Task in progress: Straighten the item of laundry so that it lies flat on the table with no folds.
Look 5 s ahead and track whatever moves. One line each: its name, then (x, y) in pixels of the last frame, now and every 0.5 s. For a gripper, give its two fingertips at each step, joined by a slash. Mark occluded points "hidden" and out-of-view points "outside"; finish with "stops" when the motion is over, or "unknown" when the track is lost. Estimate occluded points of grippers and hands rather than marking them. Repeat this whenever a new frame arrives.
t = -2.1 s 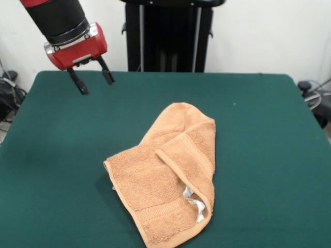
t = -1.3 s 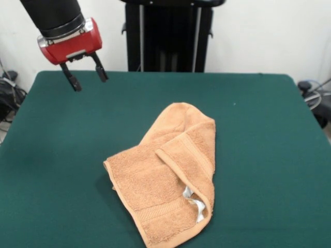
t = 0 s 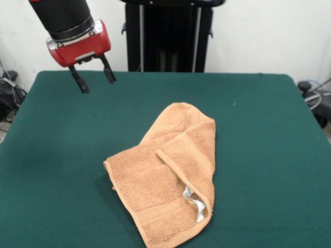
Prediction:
gripper: (111, 82)/(92, 90) (110, 85)/(91, 92) (111, 86)/(91, 94) (118, 89)/(99, 97) (123, 93)/(104, 100) (123, 95)/(103, 103) (129, 98)/(108, 105) (135, 101)/(114, 108) (136, 104)/(115, 112) (145, 108)/(124, 115) (171, 109)/(153, 117)

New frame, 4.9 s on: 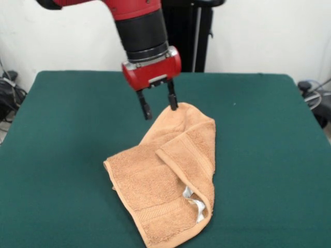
gripper: (171, 110)/(152, 117) (176, 105)/(158, 113) (176, 106)/(158, 113) (185, 109)/(168, 116) (185, 112)/(167, 119) (180, 114)/(163, 121) (192, 109)/(175, 117) (207, 102)/(191, 111) (212, 99)/(197, 109) (217, 98)/(202, 107) (223, 93)/(208, 103)

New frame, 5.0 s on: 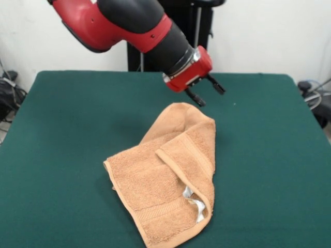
gripper: (222, 94)/(208, 104) (221, 93)/(207, 103) (216, 102)/(202, 111) (214, 105)/(200, 115) (212, 108)/(198, 118) (206, 117)/(191, 127) (203, 123)/(188, 132) (205, 124)/(190, 133) (201, 130)/(186, 139) (196, 129)/(181, 138) (191, 129)/(177, 138)

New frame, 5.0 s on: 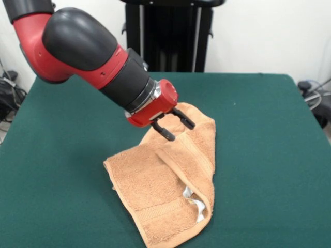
gripper: (191, 129)/(177, 138) (191, 129)/(177, 138) (192, 129)/(177, 138) (191, 129)/(176, 138) (183, 136)/(168, 145) (177, 141)/(162, 150) (177, 141)/(162, 150) (177, 141)/(162, 150) (175, 141)/(160, 149) stops

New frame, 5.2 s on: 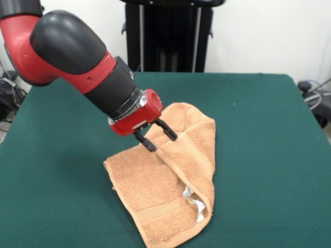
gripper: (173, 140)/(158, 149) (171, 141)/(155, 150) (167, 142)/(151, 150) (161, 140)/(145, 149) (162, 145)/(146, 153) (173, 141)/(156, 149) (186, 135)/(170, 144) (187, 135)/(171, 144) (189, 135)/(173, 144) (194, 136)/(179, 145) (196, 137)/(181, 146)

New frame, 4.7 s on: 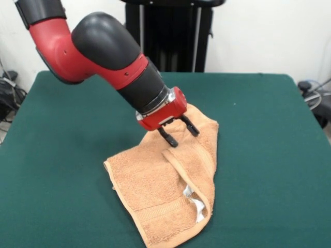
gripper: (195, 136)/(179, 145) (196, 137)/(181, 146) (192, 136)/(177, 145) (189, 135)/(174, 144) (189, 135)/(174, 144) (190, 135)/(175, 144) (191, 135)/(177, 144) (193, 136)/(178, 145) (191, 138)/(176, 147) (182, 143)/(182, 143) (182, 143)/(182, 143)

